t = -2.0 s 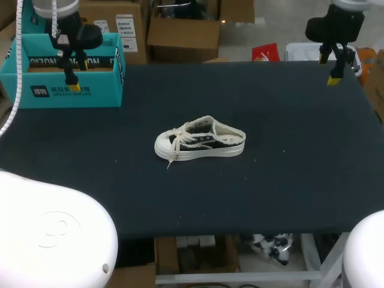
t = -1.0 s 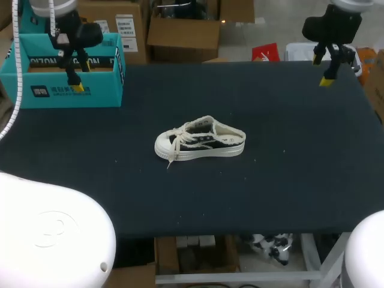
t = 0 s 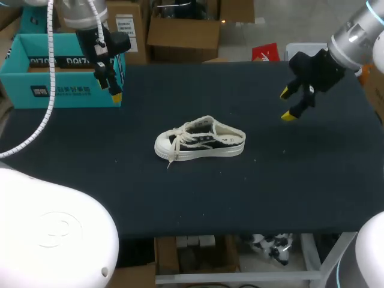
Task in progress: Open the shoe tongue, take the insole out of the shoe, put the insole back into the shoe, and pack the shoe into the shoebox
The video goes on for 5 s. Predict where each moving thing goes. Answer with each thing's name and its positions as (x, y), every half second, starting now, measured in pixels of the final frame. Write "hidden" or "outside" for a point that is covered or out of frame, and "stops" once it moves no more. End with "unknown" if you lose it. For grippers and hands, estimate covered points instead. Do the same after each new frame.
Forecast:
robot's left gripper: (111, 89) (136, 97) (156, 102) (164, 103) (175, 110) (181, 113) (183, 115) (185, 115) (187, 117) (199, 120) (205, 125)
robot's right gripper: (287, 105) (280, 112) (256, 127) (252, 130) (250, 134) (244, 140) (237, 142) (233, 142) (230, 143) stops

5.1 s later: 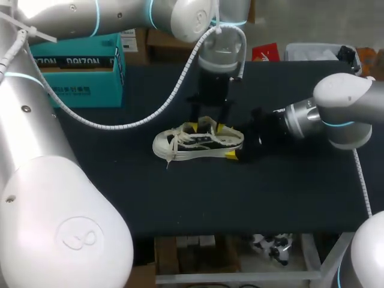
robot's left gripper: (206, 126) (203, 124) (184, 121) (170, 125) (169, 117) (181, 103) (189, 102) (198, 98) (214, 118) (207, 136) (203, 142)

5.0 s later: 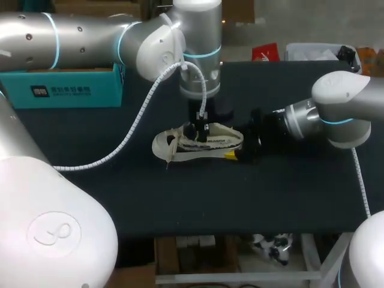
blue and white insole: (200, 143) (200, 143) (200, 144) (200, 144) (200, 144) (200, 144) (200, 143) (200, 141) (200, 140) (200, 139) (203, 136)
robot's left gripper: (203, 142) (200, 142) (203, 147) (204, 146) (203, 146) (203, 147) (203, 142) (202, 137) (205, 139) (210, 131) (208, 127)

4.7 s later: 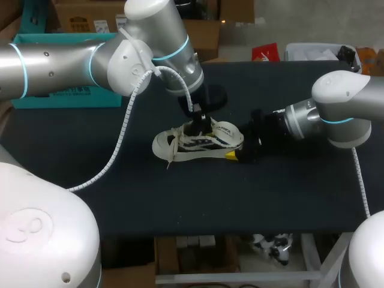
blue and white insole: (200, 139) (205, 134) (208, 132) (209, 133) (210, 133) (212, 131) (219, 126) (230, 119) (236, 105) (239, 92) (205, 85)
robot's left gripper: (210, 129) (209, 127) (217, 127) (221, 130) (226, 130) (227, 127) (230, 120) (244, 110) (253, 92) (241, 78) (206, 73)
robot's right gripper: (229, 144) (229, 144) (229, 144) (229, 144) (229, 144) (229, 144) (229, 143) (237, 141) (256, 133) (264, 114) (253, 103)

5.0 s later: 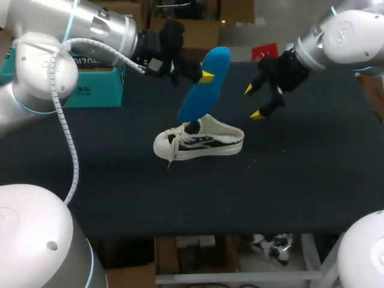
black and white canvas shoe: (199, 139) (199, 139) (199, 139) (199, 139) (199, 139) (199, 139) (199, 138) (201, 138) (205, 141) (212, 138) (211, 139)
blue and white insole: (205, 85) (169, 83) (131, 96) (104, 112) (98, 121) (101, 118) (111, 109) (133, 90) (149, 78) (152, 76) (154, 77)
robot's left gripper: (206, 73) (167, 71) (126, 82) (98, 99) (91, 108) (91, 109) (103, 96) (130, 75) (146, 62) stops
robot's right gripper: (253, 103) (239, 98) (224, 104) (213, 112) (210, 117) (208, 120) (211, 118) (212, 123) (217, 130) (225, 127) (229, 125)

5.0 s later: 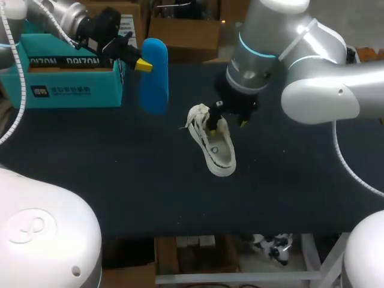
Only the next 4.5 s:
blue and white insole: (154, 77) (157, 79) (171, 93) (184, 99) (193, 101) (190, 101) (192, 105) (194, 107) stops
robot's left gripper: (149, 62) (151, 65) (165, 81) (178, 87) (184, 88) (182, 88) (184, 91) stops
robot's right gripper: (229, 125) (238, 124) (253, 124) (258, 126) (258, 125) (259, 126) (258, 125) (260, 127) (258, 128) (254, 129)

